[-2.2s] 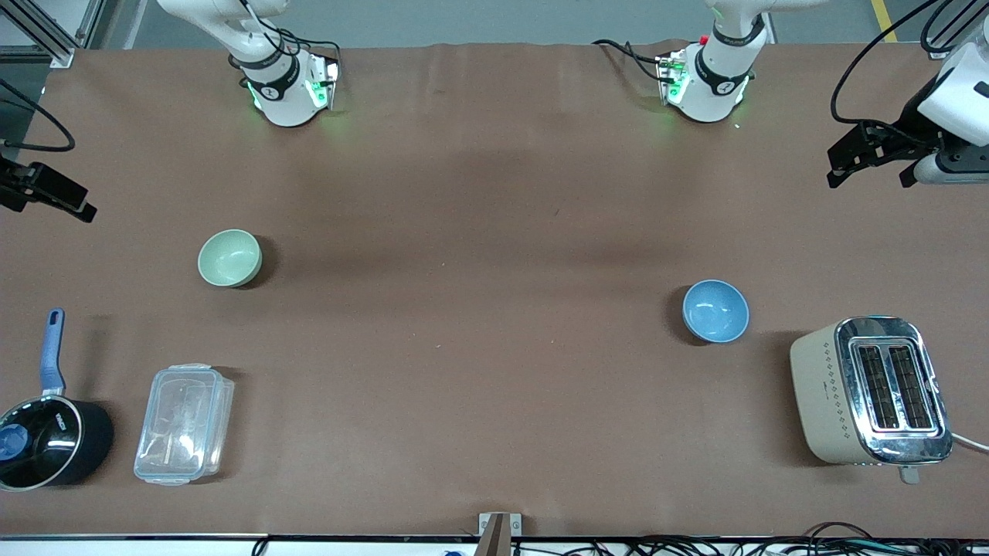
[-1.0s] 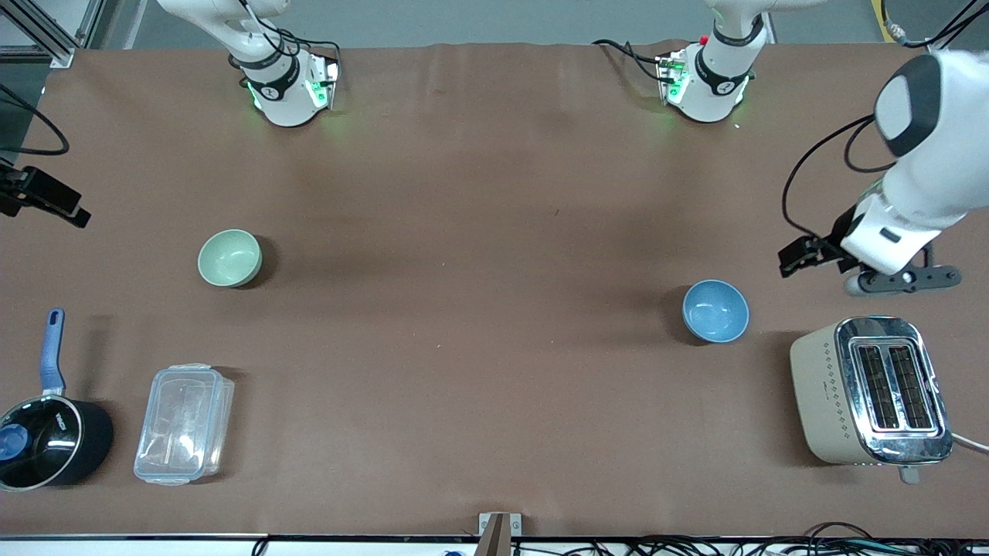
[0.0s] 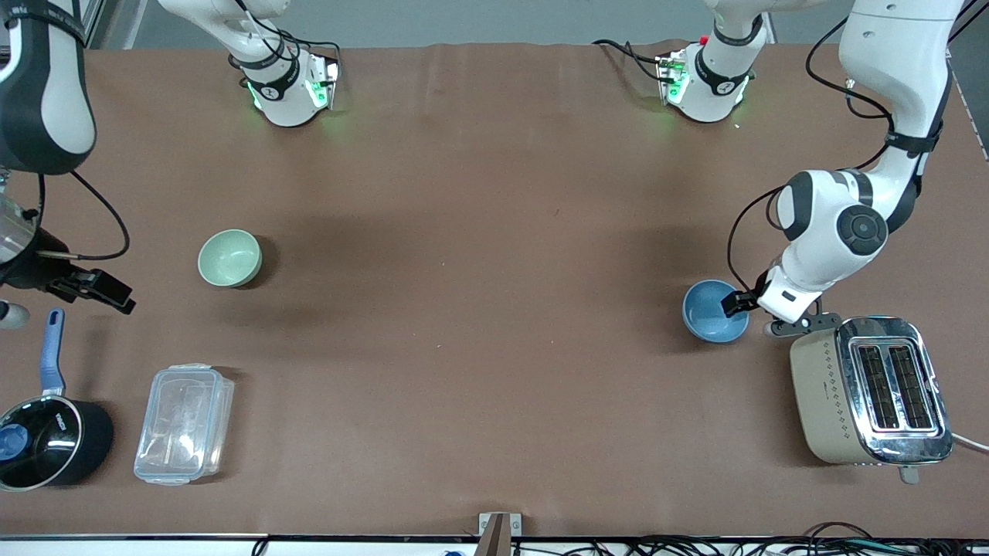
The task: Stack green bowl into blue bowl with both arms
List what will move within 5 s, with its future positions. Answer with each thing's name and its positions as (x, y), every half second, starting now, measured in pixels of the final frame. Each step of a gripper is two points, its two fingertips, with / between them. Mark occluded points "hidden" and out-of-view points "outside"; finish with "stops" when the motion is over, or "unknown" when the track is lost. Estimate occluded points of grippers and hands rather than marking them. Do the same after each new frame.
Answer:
green bowl: (230, 258) (230, 258) (230, 258) (230, 258) (231, 258) (232, 259) (232, 262) (225, 265) (265, 266) (398, 232) (481, 233)
blue bowl: (715, 310) (707, 316) (682, 319) (574, 306) (476, 284) (456, 277) stops
robot's left gripper: (729, 314)/(765, 309) (734, 312)/(743, 311) (718, 320)/(720, 320) (600, 303)/(602, 303) (500, 277)/(502, 277) (483, 271)/(485, 271) (486, 275)/(490, 275) (478, 290)/(510, 286) (589, 336)/(638, 321) (739, 330)/(796, 310) (814, 293)/(876, 277)
robot's right gripper: (75, 298)/(127, 308) (119, 291)/(165, 297) (158, 272)/(199, 274) (174, 269)/(211, 270) (194, 264)/(227, 264) (209, 267)/(219, 267) (205, 265)/(208, 265) (170, 273)/(172, 272) (226, 273)/(229, 273) (366, 237)/(369, 237) (457, 243)/(460, 242)

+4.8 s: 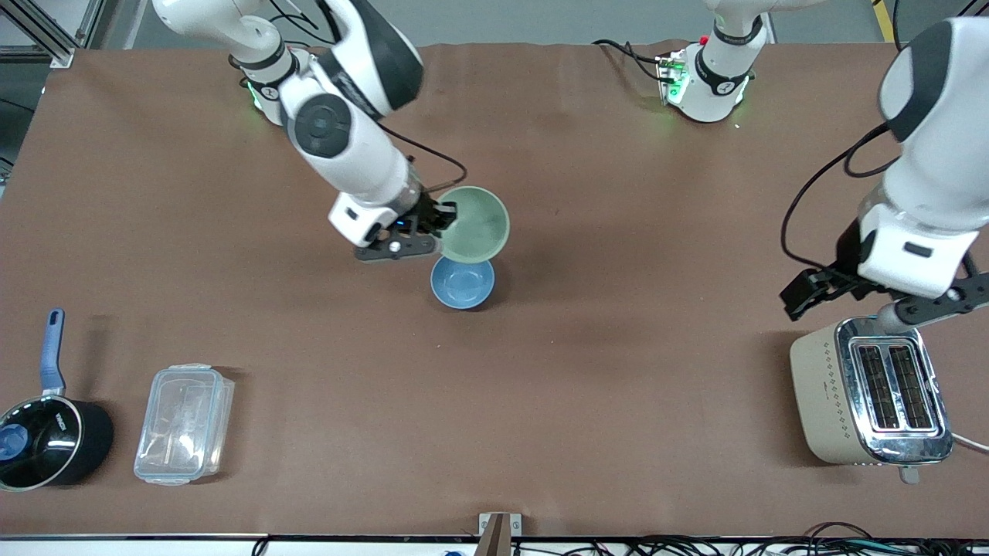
green bowl: (470, 224) (494, 246) (480, 255) (471, 256) (466, 258) (462, 264) (462, 267) (463, 271) stops
robot's left gripper: (791, 316)/(850, 296) (847, 257)/(909, 244) (839, 203)/(901, 195) (833, 198)/(897, 195) (831, 200)/(896, 199) (828, 210)/(891, 209) (825, 215)/(888, 213) (825, 215)/(888, 214) (825, 215)/(888, 214) (825, 215)/(887, 214) (809, 211)/(873, 212)
robot's right gripper: (432, 233)/(435, 233) (463, 256)/(465, 256) (450, 268)/(453, 267) (443, 271)/(445, 270) (438, 274)/(440, 273) (433, 281)/(435, 280) (434, 283)/(436, 282) (435, 287)/(440, 285) (424, 293)/(453, 282) (346, 302)/(392, 287) (184, 292)/(240, 283)

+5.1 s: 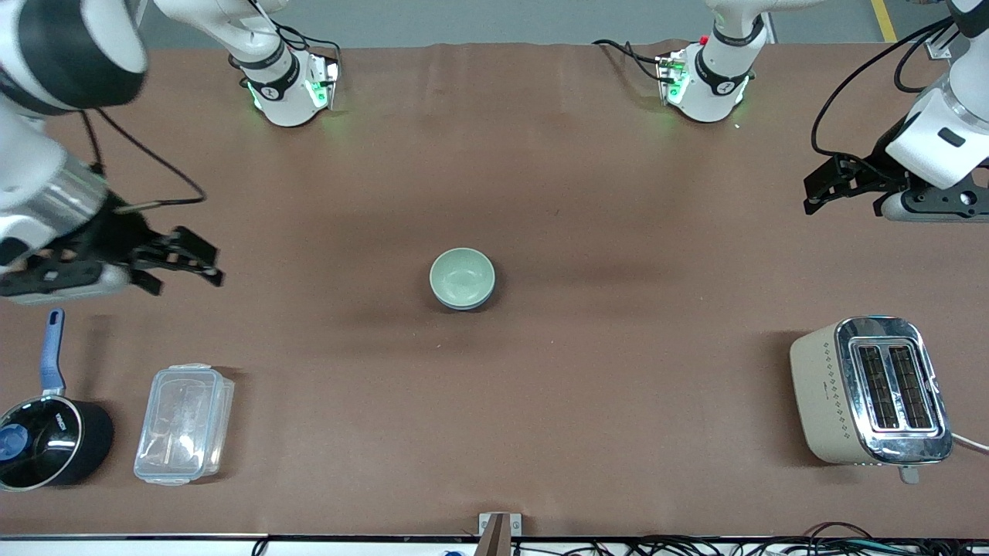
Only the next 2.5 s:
robot's left gripper: (809, 209)/(873, 211) (813, 199)/(879, 201) (814, 198)/(880, 199) stops
robot's right gripper: (162, 290)/(218, 282) (31, 232)/(94, 233) outside/(53, 188) outside/(58, 182) (3, 186)/(70, 192) (4, 188)/(72, 195)

